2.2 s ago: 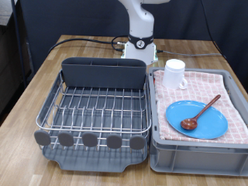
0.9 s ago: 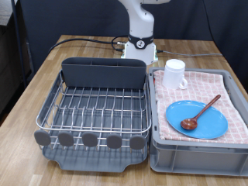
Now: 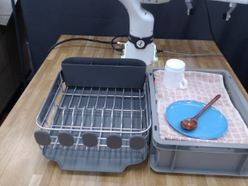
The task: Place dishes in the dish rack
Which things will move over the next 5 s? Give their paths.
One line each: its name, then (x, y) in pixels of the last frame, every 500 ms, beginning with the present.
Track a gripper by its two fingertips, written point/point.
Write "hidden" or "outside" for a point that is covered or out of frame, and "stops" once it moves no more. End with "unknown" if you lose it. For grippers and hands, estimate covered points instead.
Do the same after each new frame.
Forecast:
gripper: (192, 15)/(221, 20) (195, 22)/(224, 30) (200, 26)/(229, 35) (206, 41)/(234, 51) (210, 60)/(237, 71) (206, 77)/(233, 88) (200, 85)/(227, 96) (197, 94)/(223, 104) (195, 101)/(221, 111) (194, 106)/(220, 116) (201, 109)/(214, 115)

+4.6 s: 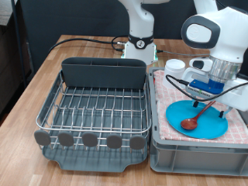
brown wooden spoon: (199, 114) (201, 116) (204, 114) (203, 95) (201, 77) (196, 61) (172, 49) (154, 38) (147, 37) (138, 36) (132, 35)
gripper: (194, 106)/(220, 117) (203, 110)/(212, 114) (207, 107)/(210, 108) (212, 86)/(215, 88) (208, 63)/(211, 65) (200, 58)/(203, 59) (178, 48)/(180, 49) (161, 38)/(162, 39) (154, 37)/(155, 38) (142, 36)/(142, 37) (139, 35)/(139, 36)

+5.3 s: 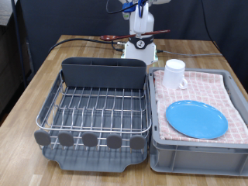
brown wooden spoon: (131, 36) (131, 38) (128, 42) (126, 47) (125, 49) (125, 50) (128, 50) (128, 52) (127, 55) (122, 60) (123, 65)
gripper: (138, 35)/(138, 36) (136, 36)/(136, 37) (133, 40)/(133, 41) (130, 45)/(130, 46) (130, 49)/(130, 50) (130, 48)/(130, 49) (136, 46)/(136, 47) (136, 47)/(136, 49) (132, 52)/(132, 54) (127, 57)/(127, 58) (125, 53)/(125, 61)

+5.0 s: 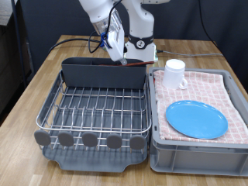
gripper: (125, 53)/(125, 61) (120, 45)/(120, 57) (125, 29)/(129, 41) (141, 18)/(153, 28) (145, 19)/(161, 28) (143, 36)/(166, 42) (163, 41)/(189, 48) (171, 47)/(197, 54) (175, 63)/(202, 64) (174, 81)/(200, 79) (173, 91)/(198, 90)

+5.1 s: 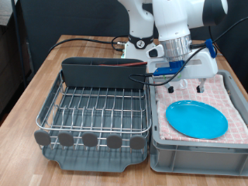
blue plate: (197, 119) (197, 119) (197, 119) (199, 120) (203, 121) (210, 121) (216, 119) (214, 116) (195, 99) (179, 77) (167, 55)
pink checkered towel: (198, 109) (198, 109) (198, 109) (198, 109) (198, 109) (198, 109) (198, 109) (198, 109) (192, 107) (190, 107) (192, 108)
gripper: (173, 92)/(198, 92) (173, 100)/(198, 100) (173, 104)/(197, 104) (176, 106)/(200, 104) (179, 106)/(204, 104) (185, 107)/(205, 105) (196, 107)/(200, 106) (196, 103)/(200, 103) (189, 82)/(191, 82) (175, 59)/(176, 59) (167, 32)/(168, 33)

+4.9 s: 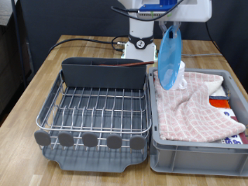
blue plate: (170, 58) (157, 43) (149, 46) (136, 45) (113, 43) (105, 43) (97, 43) (88, 41) (82, 50) (76, 65) (74, 77)
gripper: (168, 37)/(169, 38) (158, 23)/(159, 23) (149, 26)/(150, 26) (135, 25)/(136, 25) (111, 23)/(112, 23) (101, 23)/(102, 23) (95, 24)/(96, 24) (86, 21)/(87, 21) (79, 32)/(80, 32) (73, 47)/(75, 47) (72, 58)/(74, 59)

